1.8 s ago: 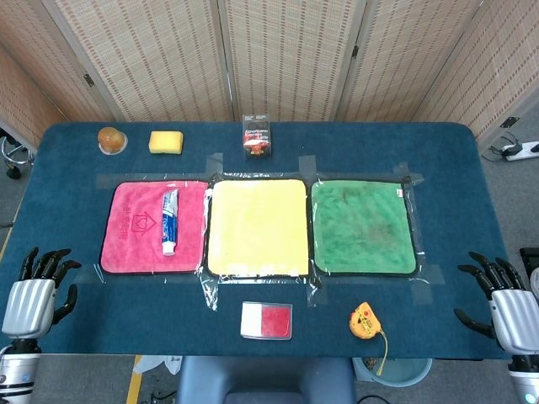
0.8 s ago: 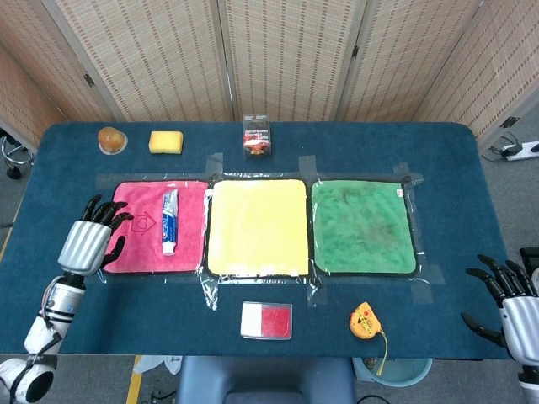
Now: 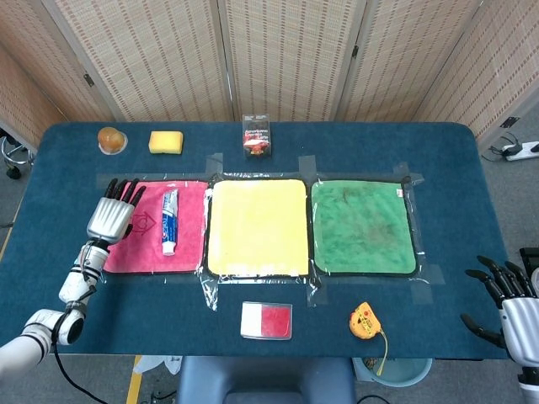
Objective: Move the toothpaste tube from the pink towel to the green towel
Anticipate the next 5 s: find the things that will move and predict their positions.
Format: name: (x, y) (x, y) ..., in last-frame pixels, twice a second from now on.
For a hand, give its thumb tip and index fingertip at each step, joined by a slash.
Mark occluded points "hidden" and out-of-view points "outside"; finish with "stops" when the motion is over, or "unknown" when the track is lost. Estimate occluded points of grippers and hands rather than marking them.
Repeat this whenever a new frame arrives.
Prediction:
blue and white toothpaste tube: (170, 221) (170, 221) (172, 222) (180, 222) (186, 220) (186, 220) (186, 220) (200, 222) (217, 226) (232, 231) (232, 231)
left robot hand: (131, 226)/(145, 187) (145, 226)/(159, 189) (161, 224)/(174, 192) (190, 225)/(204, 195) (207, 226)/(225, 196) (171, 219)/(186, 187) (155, 218)/(169, 182) (175, 217)/(189, 182) (198, 216)/(212, 184) (229, 225)/(249, 195) (223, 226)/(243, 196)
right robot hand: (461, 316)/(465, 272) (463, 316)/(467, 273) (466, 317)/(470, 274) (468, 318)/(473, 275) (470, 319)/(476, 275) (467, 318)/(473, 274) (469, 320)/(475, 277) stops

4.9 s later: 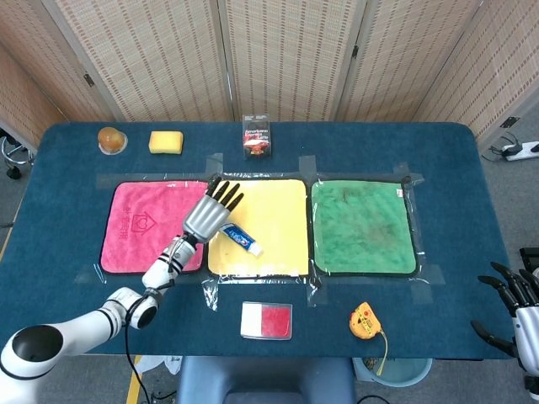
blue and white toothpaste tube: (232, 231) (232, 231) (244, 234) (248, 235) (248, 235) (248, 235) (248, 235) (248, 235) (248, 235) (259, 226) (276, 212)
left robot hand: (223, 225)/(243, 194) (223, 232)/(239, 204) (246, 236)/(264, 208) (255, 230)/(275, 200) (211, 214)/(226, 177) (150, 216)/(157, 175) (125, 227)/(129, 184) (123, 234)/(127, 191) (121, 238)/(124, 195) stops
right robot hand: (472, 322)/(478, 278) (472, 322)/(479, 279) (475, 324)/(483, 281) (474, 324)/(480, 280) (445, 316)/(440, 273) (381, 296)/(356, 259) (309, 275)/(273, 246) (261, 262)/(228, 242) (247, 257)/(220, 242) (262, 251)/(238, 236) (289, 240)/(266, 224)

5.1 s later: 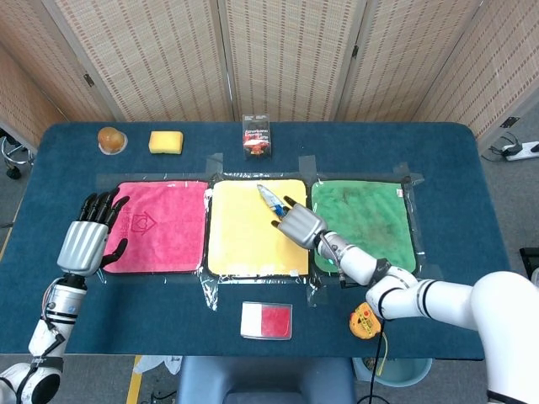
blue and white toothpaste tube: (280, 210) (279, 209) (278, 210) (284, 206) (288, 203) (289, 203) (293, 203) (305, 204) (317, 206) stops
left robot hand: (125, 239)/(129, 197) (122, 241)/(125, 199) (120, 242)/(122, 200) (121, 243)/(124, 201) (123, 244)/(126, 202) (117, 246)/(119, 204) (114, 248)/(115, 205) (115, 248)/(116, 206) (119, 247)/(121, 206) (118, 248)/(120, 207) (114, 250)/(116, 208)
right robot hand: (295, 238)/(272, 222) (277, 233)/(253, 217) (279, 233)/(258, 216) (301, 235)/(285, 219) (317, 229)/(302, 211) (302, 222)/(281, 203) (297, 222)/(277, 205) (309, 228)/(290, 210) (337, 237)/(318, 219) (345, 236)/(323, 213) (325, 226)/(299, 192)

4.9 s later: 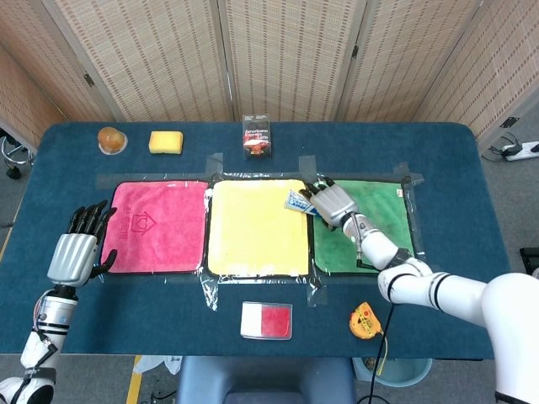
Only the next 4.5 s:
blue and white toothpaste tube: (317, 209) (317, 209) (320, 214) (331, 226) (331, 226) (332, 226) (338, 226) (349, 227) stops
left robot hand: (115, 250)/(116, 208) (113, 251)/(115, 209) (113, 252)/(115, 210) (116, 251)/(118, 209) (114, 251)/(115, 209) (106, 254)/(107, 212) (108, 254)/(110, 212) (111, 253)/(111, 211) (113, 250)/(113, 207) (102, 257)/(101, 214)
right robot hand: (327, 226)/(300, 192) (319, 226)/(294, 193) (323, 237)/(294, 204) (337, 251)/(306, 220) (325, 248)/(294, 222) (303, 242)/(282, 225) (322, 242)/(302, 224) (347, 244)/(327, 223) (375, 243)/(353, 215) (441, 261)/(430, 222)

